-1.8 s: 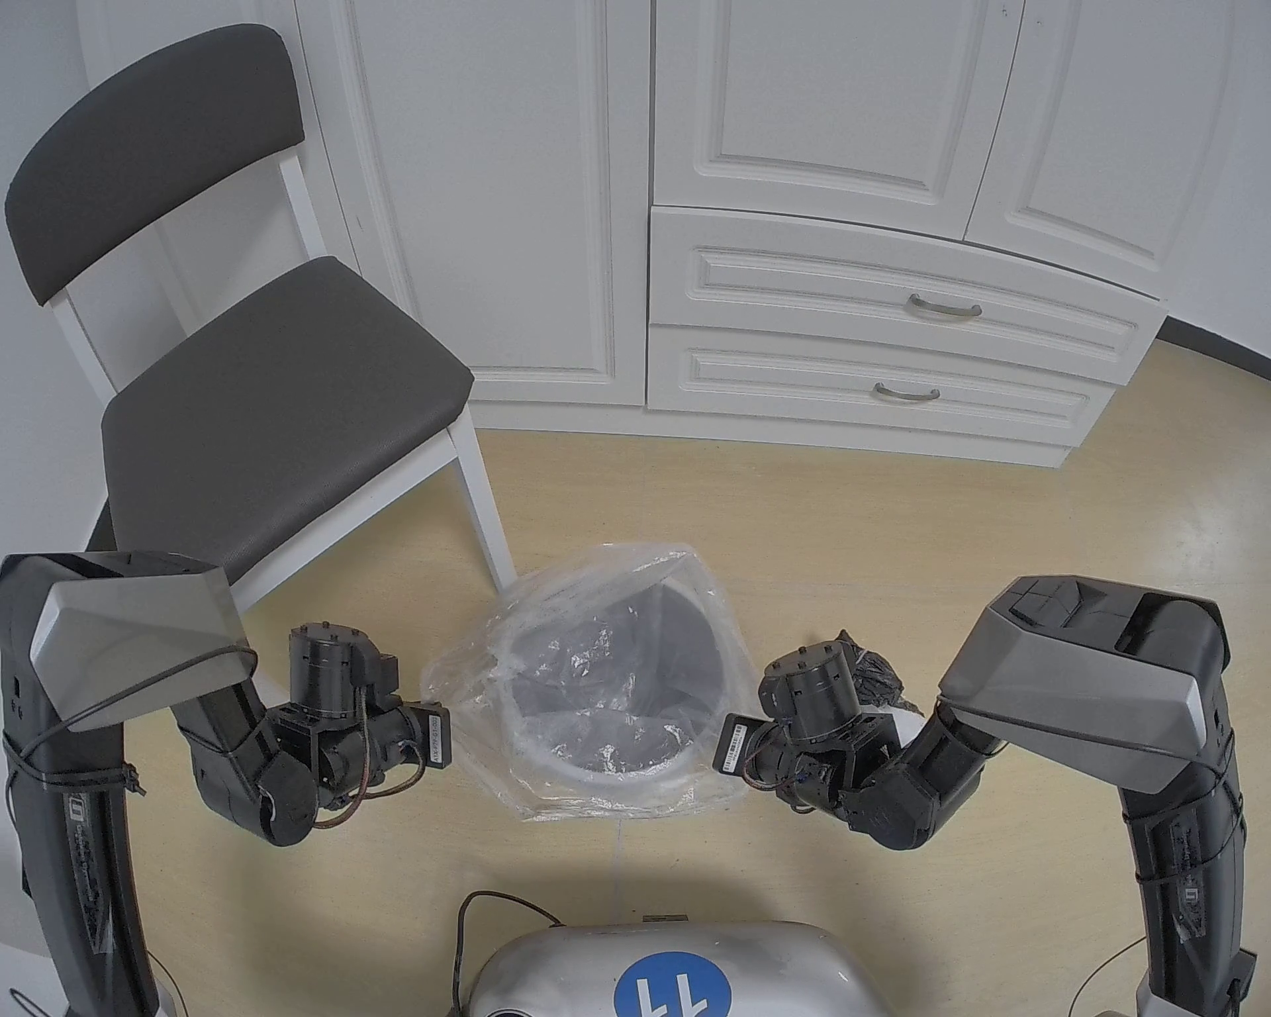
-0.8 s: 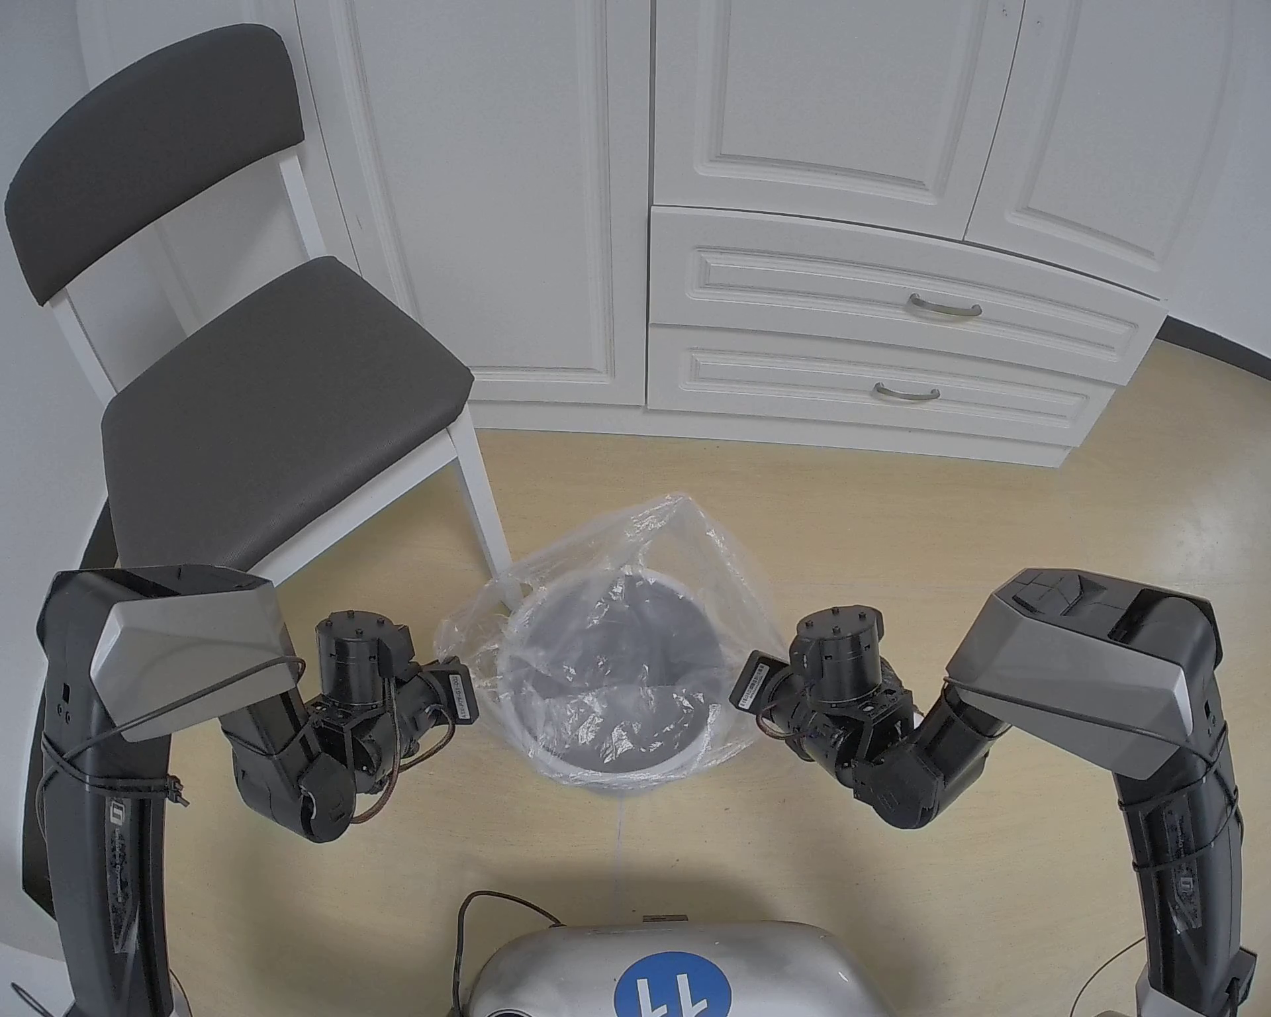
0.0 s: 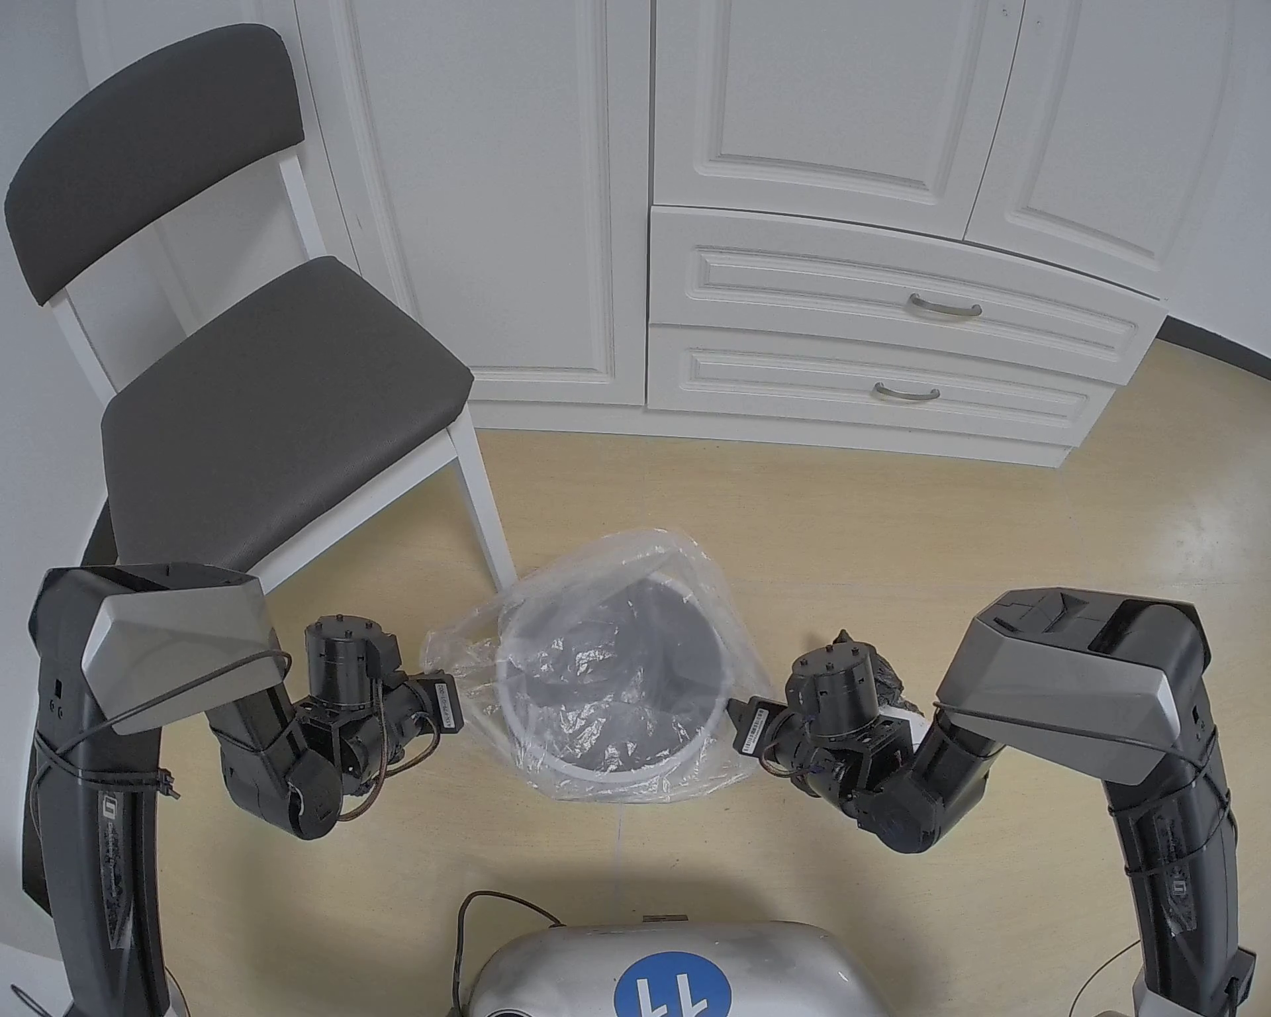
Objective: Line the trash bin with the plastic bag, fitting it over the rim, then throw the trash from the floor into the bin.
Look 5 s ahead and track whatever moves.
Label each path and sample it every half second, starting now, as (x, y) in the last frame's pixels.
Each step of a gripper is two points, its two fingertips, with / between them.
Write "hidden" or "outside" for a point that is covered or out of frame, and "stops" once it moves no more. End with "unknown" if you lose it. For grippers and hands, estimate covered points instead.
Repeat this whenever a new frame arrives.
robot's left gripper: (437, 675)/(441, 674) (438, 695)/(448, 696) (403, 711)/(487, 727) (394, 704)/(481, 725) (393, 688)/(483, 713) (401, 692)/(492, 719) (411, 697)/(505, 729) (412, 726)/(504, 753) (397, 695)/(493, 731) (395, 683)/(493, 723) (386, 681)/(484, 719)
robot's right gripper: (734, 705)/(784, 717) (740, 729)/(826, 727) (744, 709)/(833, 705) (734, 682)/(831, 664) (792, 692)/(891, 671) (836, 642)/(937, 632) (903, 623)/(999, 617) (904, 621)/(999, 614) (913, 608)/(1006, 606) (933, 653)/(1026, 641) (939, 652)/(1034, 634)

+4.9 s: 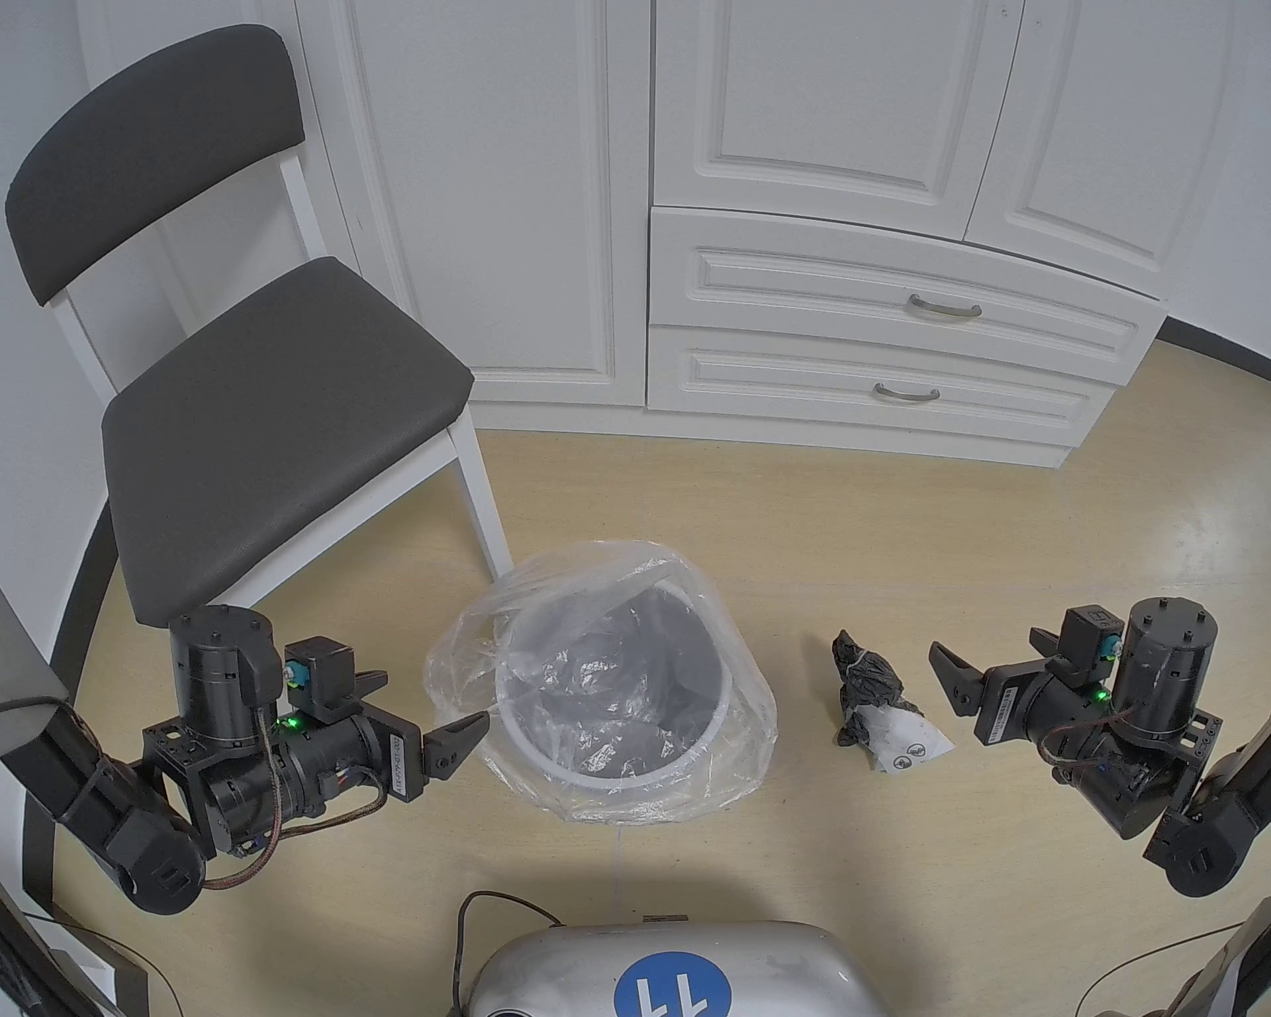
robot's left gripper: (386, 679)/(484, 717) (387, 679)/(485, 718) (381, 679)/(479, 716) (362, 662)/(461, 697) (346, 648)/(446, 682) (345, 648)/(445, 681) (346, 651)/(446, 683) (350, 656)/(449, 688) (360, 667)/(457, 700) stops
robot's right gripper: (938, 648)/(1032, 634) (931, 628)/(1029, 591) (871, 607)/(969, 567) (795, 576)/(890, 541) (693, 611)/(787, 576) (655, 607)/(740, 580) (641, 645)/(645, 644) (618, 659)/(622, 659) (644, 656)/(648, 656) (646, 658)/(649, 658) (652, 613)/(656, 613)

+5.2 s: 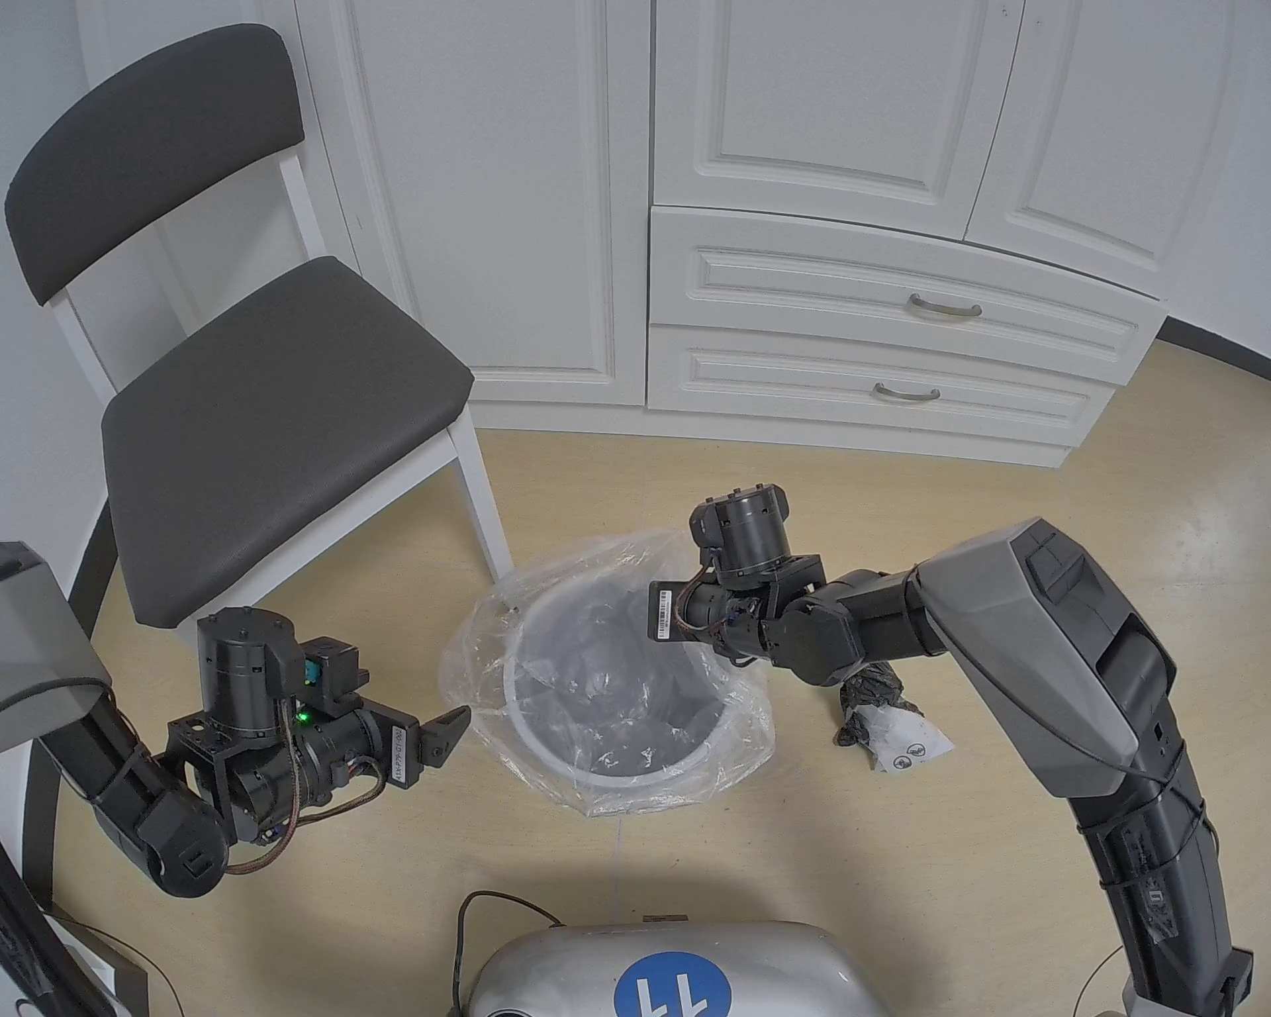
robot's left gripper: (368, 677)/(465, 710) (379, 654)/(476, 682) (383, 652)/(479, 672) (383, 653)/(479, 672) (382, 650)/(478, 669) (381, 648)/(478, 666) (381, 647)/(477, 665) (384, 646)/(480, 663) (383, 644)/(477, 658) stops
robot's right gripper: (667, 604)/(672, 604) (645, 633)/(732, 628) (616, 573)/(699, 573) (655, 617)/(660, 616) (664, 650)/(668, 648) (640, 686)/(644, 685) (630, 632)/(654, 628) (637, 635)/(727, 624) (621, 652)/(713, 639) (659, 636)/(667, 635) (712, 576)/(716, 576)

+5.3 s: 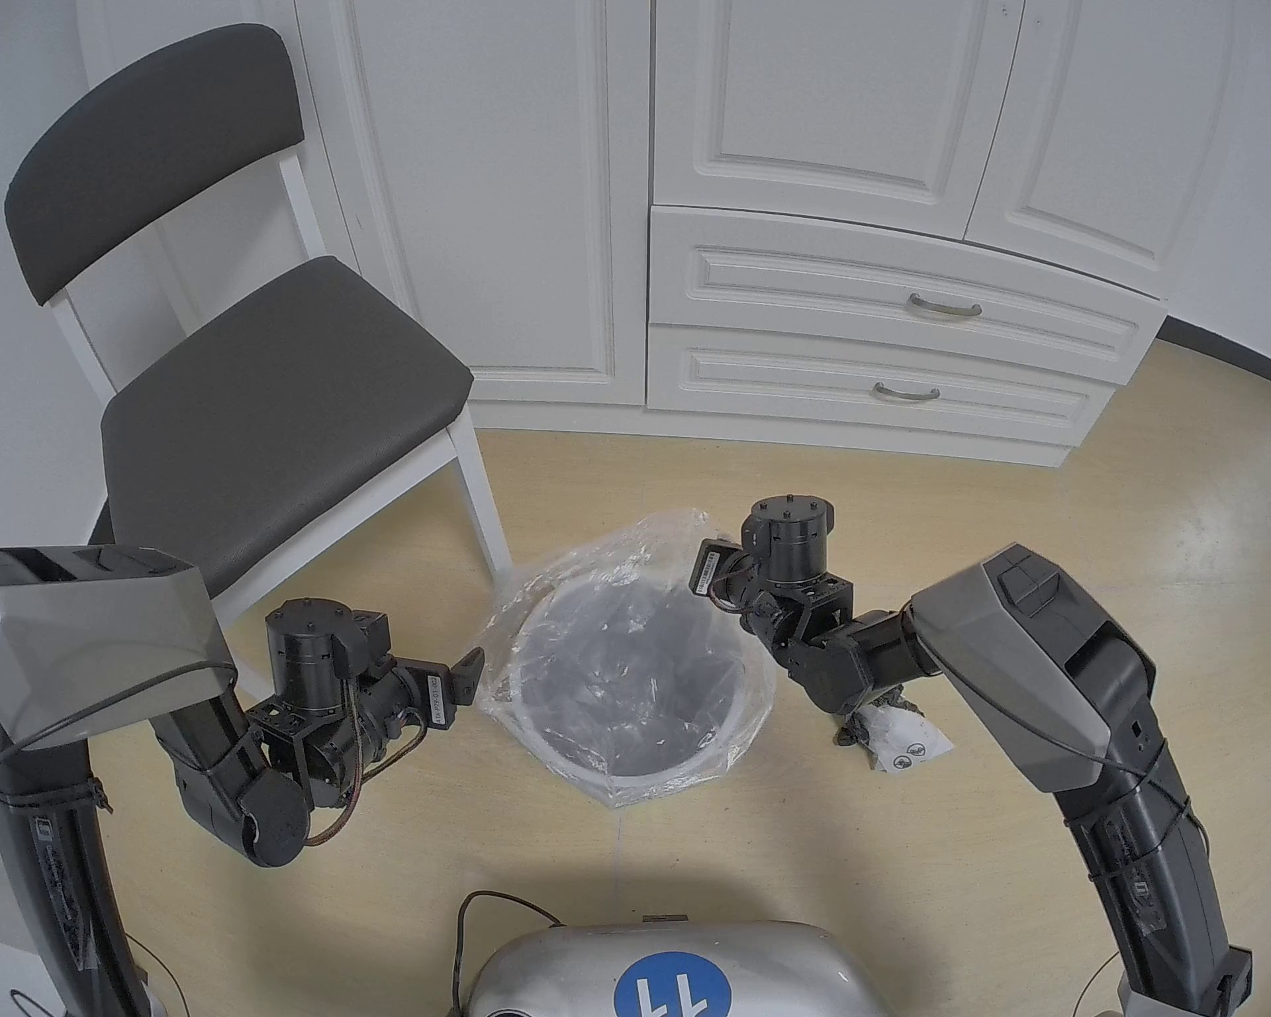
robot's left gripper: (383, 640)/(477, 652) (388, 638)/(482, 646) (398, 642)/(492, 650) (405, 670)/(499, 682) (398, 659)/(489, 664) (384, 644)/(470, 640) (378, 644)/(460, 634) (384, 674)/(463, 666) (377, 684)/(462, 682) (400, 668)/(491, 677) (457, 603)/(543, 606)
robot's right gripper: (717, 545)/(721, 546) (705, 550)/(728, 555) (674, 549)/(762, 559) (702, 615)/(789, 603) (719, 596)/(803, 588) (719, 586)/(800, 584) (718, 547)/(794, 560) (728, 570)/(801, 583) (734, 541)/(809, 559) (719, 557)/(800, 569) (719, 577)/(800, 587)

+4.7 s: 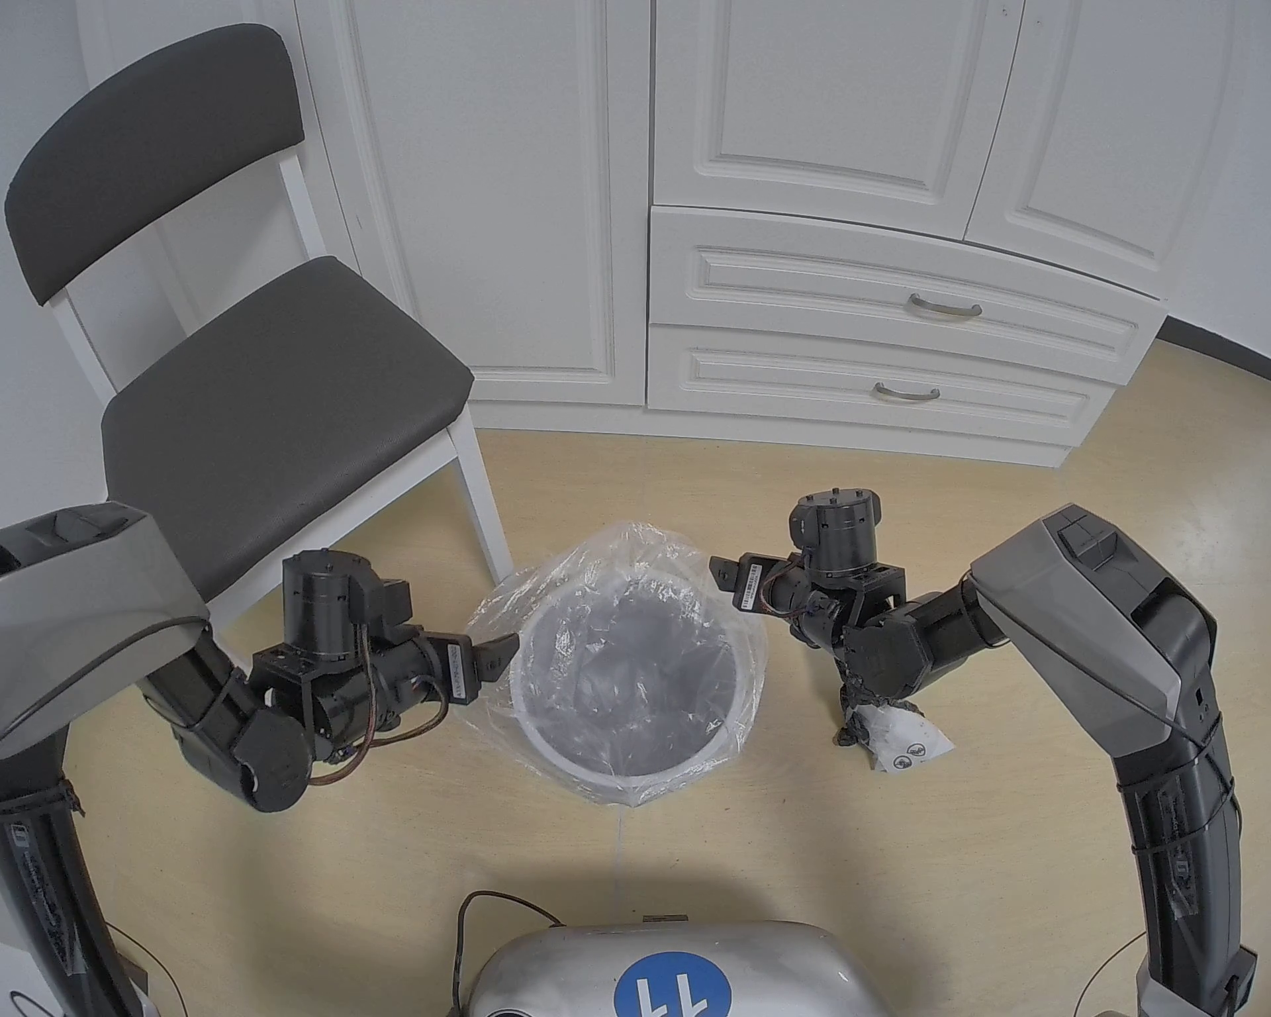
clear plastic bag: (614, 665) (614, 665) (618, 667) (618, 673) (620, 680) (621, 685) (620, 687) (620, 687) (621, 687) (634, 688) (643, 684)
robot's left gripper: (422, 631)/(513, 638) (461, 594)/(543, 586) (452, 596)/(531, 583) (443, 597)/(520, 582) (446, 604)/(521, 588) (429, 627)/(504, 611) (417, 613)/(495, 600) (425, 615)/(513, 617) (441, 630)/(534, 646) (449, 641)/(543, 664) (434, 658)/(519, 683)
robot's right gripper: (717, 562)/(798, 574) (723, 584)/(805, 593) (727, 614)/(810, 610) (749, 608)/(830, 605) (751, 597)/(828, 602) (754, 614)/(830, 617) (758, 596)/(838, 598) (698, 633)/(789, 618) (628, 741)/(721, 707) (599, 808)/(688, 767) (586, 791)/(676, 755)

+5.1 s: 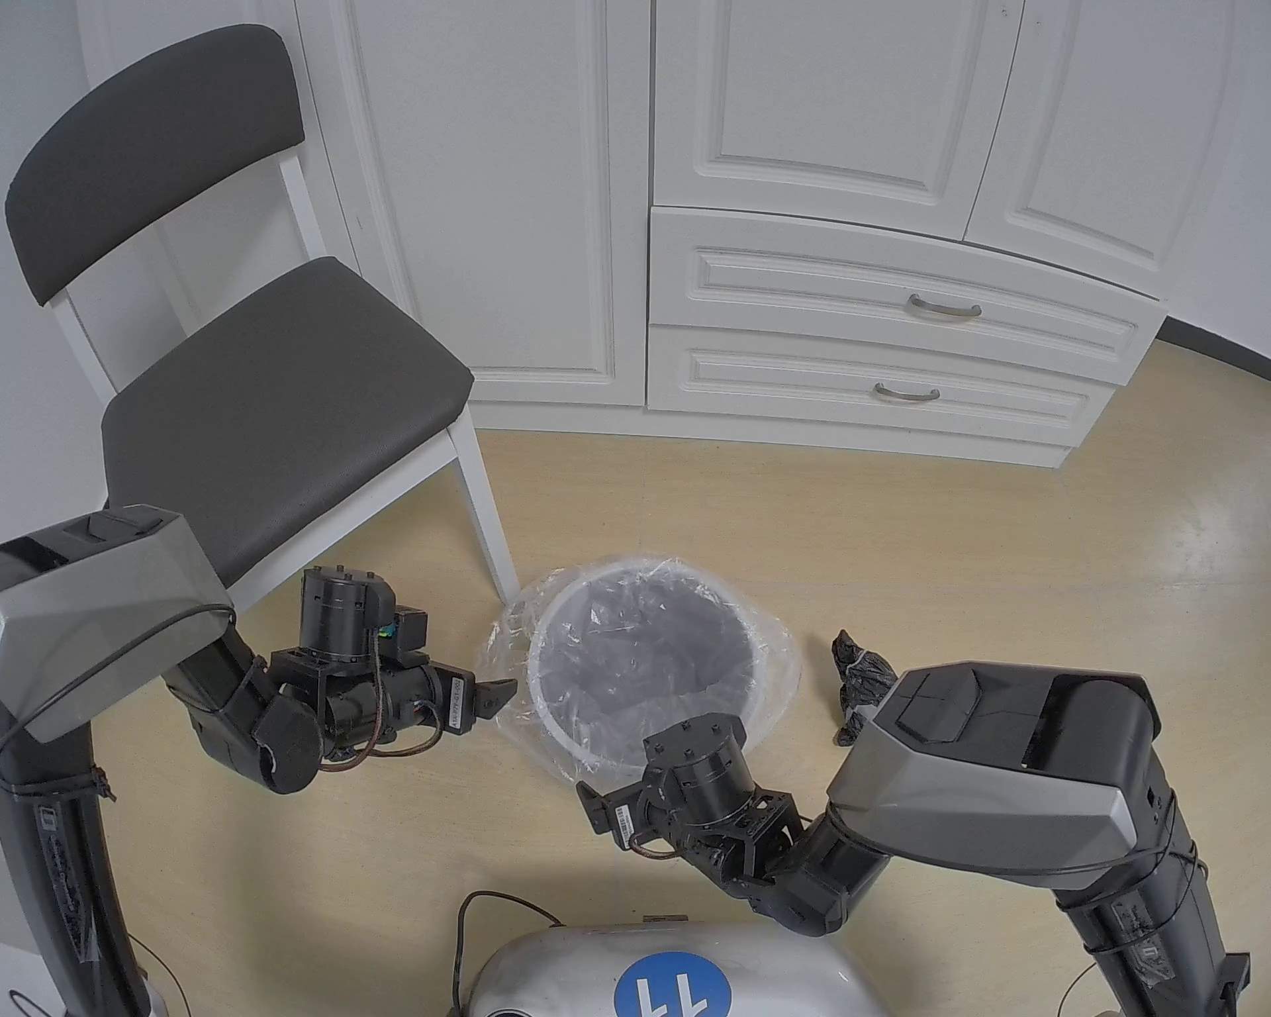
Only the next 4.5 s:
clear plastic bag: (639, 681) (642, 681) (646, 681) (649, 681) (645, 674) (630, 657) (630, 647) stops
round gray trash bin: (645, 671) (645, 671) (645, 671) (645, 671) (641, 664) (630, 647) (635, 637) stops
robot's left gripper: (430, 660)/(514, 683) (430, 663)/(509, 679) (441, 673)/(517, 676) (451, 687)/(526, 689) (444, 697)/(521, 700) (427, 704)/(504, 712) (418, 701)/(495, 712) (425, 700)/(502, 712) (438, 710)/(516, 725) (485, 711)/(560, 741)
robot's right gripper: (585, 785)/(676, 749) (587, 752)/(683, 717) (700, 637)/(797, 609) (781, 672)/(864, 628) (769, 732)/(844, 684) (737, 658)/(816, 641) (748, 623)/(822, 620) (745, 654)/(816, 654) (753, 671)/(825, 672) (755, 683)/(828, 683)

